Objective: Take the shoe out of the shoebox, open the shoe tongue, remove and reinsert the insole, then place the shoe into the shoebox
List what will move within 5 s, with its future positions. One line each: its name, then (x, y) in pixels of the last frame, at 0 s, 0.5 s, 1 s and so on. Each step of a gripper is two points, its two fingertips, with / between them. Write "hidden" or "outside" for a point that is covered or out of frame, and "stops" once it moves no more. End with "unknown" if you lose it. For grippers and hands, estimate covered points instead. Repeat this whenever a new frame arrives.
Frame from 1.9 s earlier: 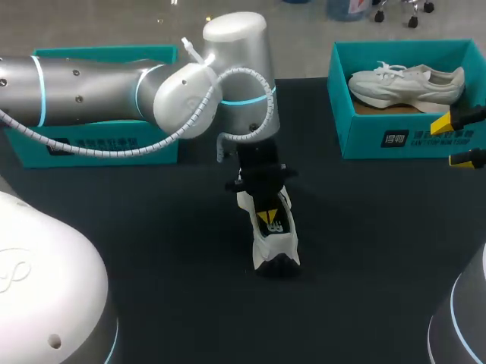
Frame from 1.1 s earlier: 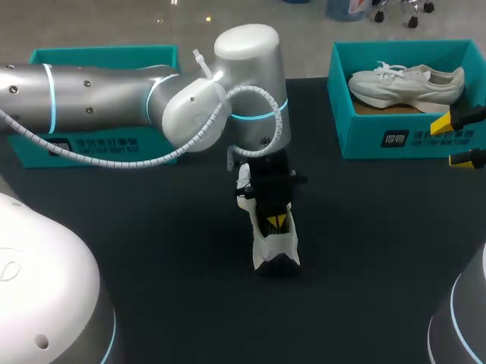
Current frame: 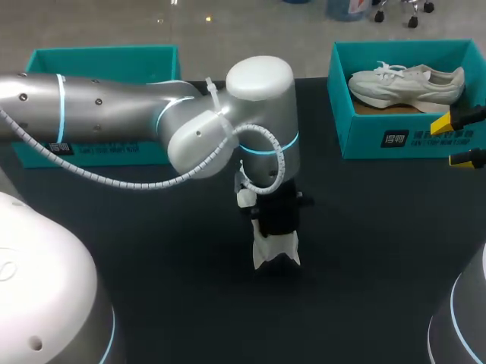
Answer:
left gripper: (273, 232)/(276, 232) (273, 232)/(276, 232) (270, 223)/(273, 223) (267, 215)/(270, 215) (265, 213)/(268, 213) (261, 204)/(264, 204) (255, 195)/(258, 195) (249, 185)/(252, 185) (248, 180)/(251, 180) stops

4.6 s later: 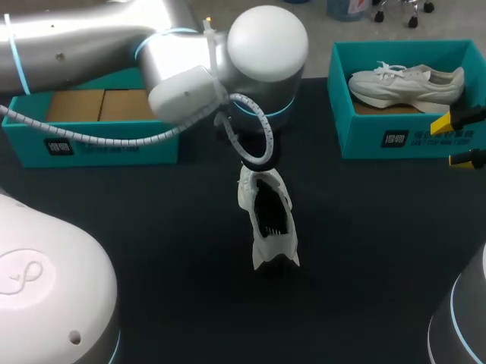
left gripper: (247, 177)/(250, 177) (246, 179)/(250, 179) (246, 182)/(249, 182) (247, 185)/(250, 185) (249, 188)/(252, 188) (251, 192)/(254, 192) (253, 187)/(256, 187) (254, 180)/(257, 180) (259, 190)/(262, 190) (270, 186)/(273, 186) (271, 184)/(274, 184)

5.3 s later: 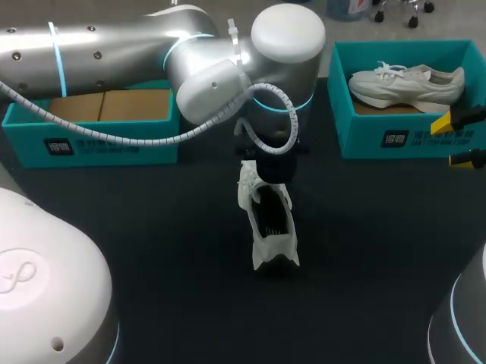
left gripper: (267, 184)/(270, 184) (266, 187)/(269, 187) (276, 185)/(279, 185) (274, 188)/(277, 188) (272, 190)/(275, 190) (270, 194)/(273, 194) (268, 201)/(271, 200) (268, 203)/(271, 202) (268, 200)/(271, 199) (269, 200)/(272, 196) (272, 204)/(274, 192)

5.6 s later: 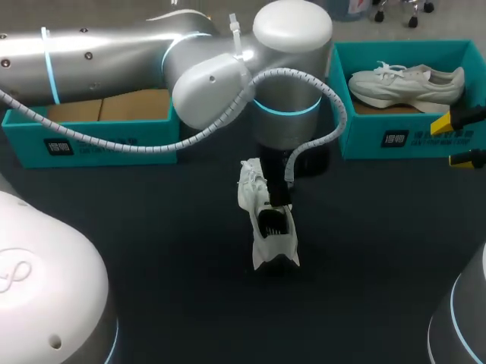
white sneaker with black N logo: (269, 217) (269, 217) (269, 217) (269, 217) (269, 217) (269, 217) (272, 214) (276, 202) (276, 182) (279, 155) (274, 142)
left gripper: (276, 208)/(276, 187) (283, 235)/(281, 197) (283, 253)/(281, 210) (278, 264)/(277, 223) (278, 267)/(277, 230) (282, 271)/(282, 237) (284, 268)/(283, 248) (285, 258)/(285, 250) (291, 238)/(291, 231) (295, 215)/(295, 208) (292, 204)/(292, 197)

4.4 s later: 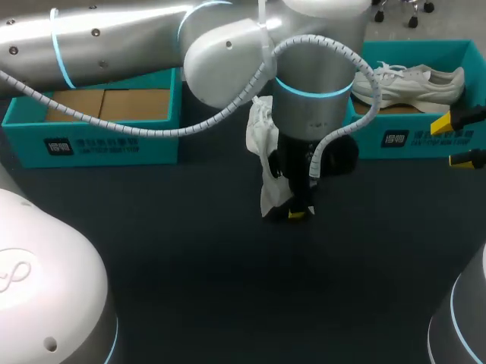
white sneaker with black N logo: (279, 158) (276, 143) (265, 141) (224, 129) (182, 117) (168, 114) (161, 114) (102, 101) (71, 94) (48, 88) (34, 79)
left gripper: (295, 218)/(295, 211) (295, 205)/(295, 198) (278, 202)/(278, 196) (226, 186)/(226, 179) (174, 169)/(174, 162) (153, 164)/(155, 157) (141, 162)/(144, 155) (89, 145)/(90, 138) (58, 136)/(60, 130) (33, 130)/(35, 123) (19, 121)/(20, 115)

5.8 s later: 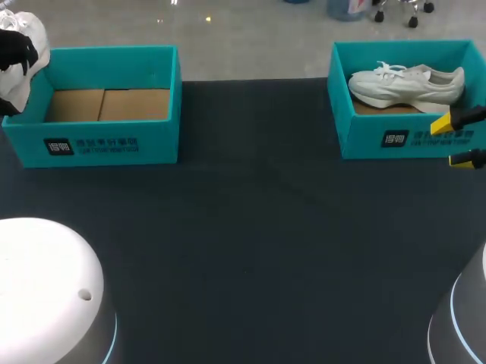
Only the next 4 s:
white sneaker with black N logo: (15, 63) (19, 62) (26, 60) (46, 60) (58, 70) (61, 76) (61, 75) (66, 76) (71, 77)
left gripper: (0, 107)/(0, 101) (1, 104)/(4, 98) (2, 99)/(6, 94) (0, 93)/(4, 89) (0, 94)/(1, 92) (0, 92)/(0, 91) (0, 86)/(2, 85) (2, 84)/(5, 83) (3, 82)/(9, 81)

